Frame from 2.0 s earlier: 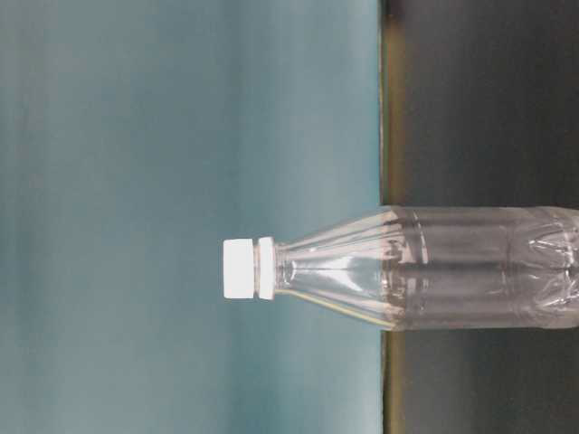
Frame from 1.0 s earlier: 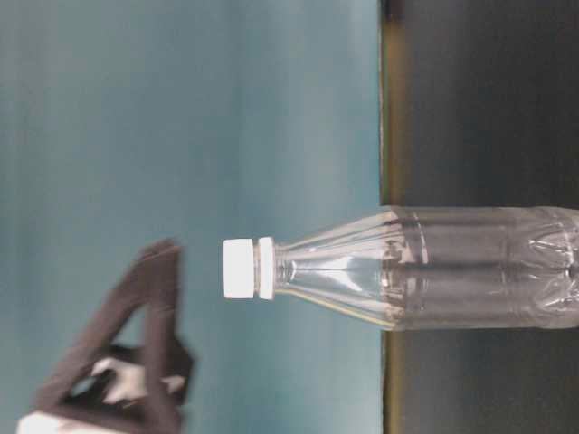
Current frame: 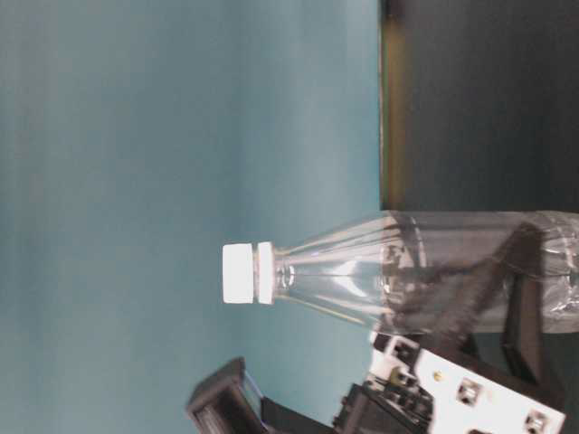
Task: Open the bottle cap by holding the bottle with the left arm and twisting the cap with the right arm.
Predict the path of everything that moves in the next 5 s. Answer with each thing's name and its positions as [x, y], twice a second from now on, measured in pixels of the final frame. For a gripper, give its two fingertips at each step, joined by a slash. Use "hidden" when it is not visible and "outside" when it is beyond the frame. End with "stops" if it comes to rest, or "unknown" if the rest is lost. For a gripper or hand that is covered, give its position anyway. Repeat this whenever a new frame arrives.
left gripper: outside outside [161, 68]/[122, 99] [160, 193]/[114, 273] [214, 235]/[188, 315] [241, 251]/[229, 301] [238, 266]/[231, 286] [235, 284]/[235, 267] [235, 287]/[237, 266] [198, 285]/[195, 260] [197, 269]/[191, 285]
right gripper: [531, 229]/[465, 267] [542, 235]/[479, 265] [548, 237]/[483, 266] stops

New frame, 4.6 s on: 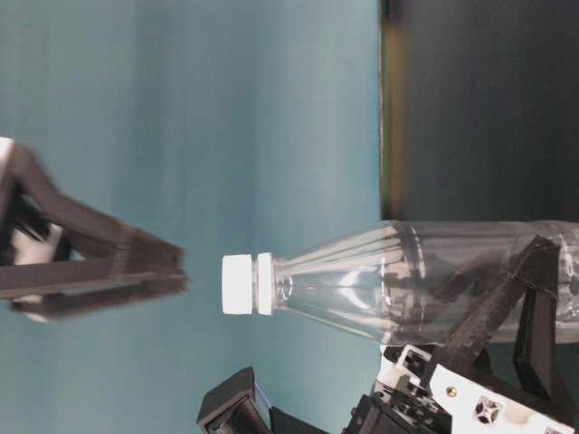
left gripper: [186, 284]/[182, 258] [200, 265]/[194, 294] [213, 245]/[206, 331] [245, 245]/[241, 318] [267, 254]/[266, 297] [265, 271]/[268, 281] [262, 286]/[270, 267] [261, 288]/[272, 264] [264, 267]/[276, 238] [201, 216]/[199, 188] [150, 175]/[142, 165]

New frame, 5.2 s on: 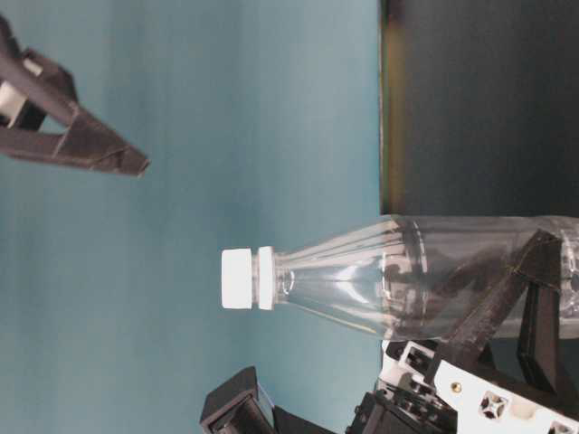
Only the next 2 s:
left gripper: [147, 165]/[141, 165] [150, 154]/[134, 151] [153, 144]/[126, 137] [156, 138]/[126, 129] [161, 134]/[133, 125]

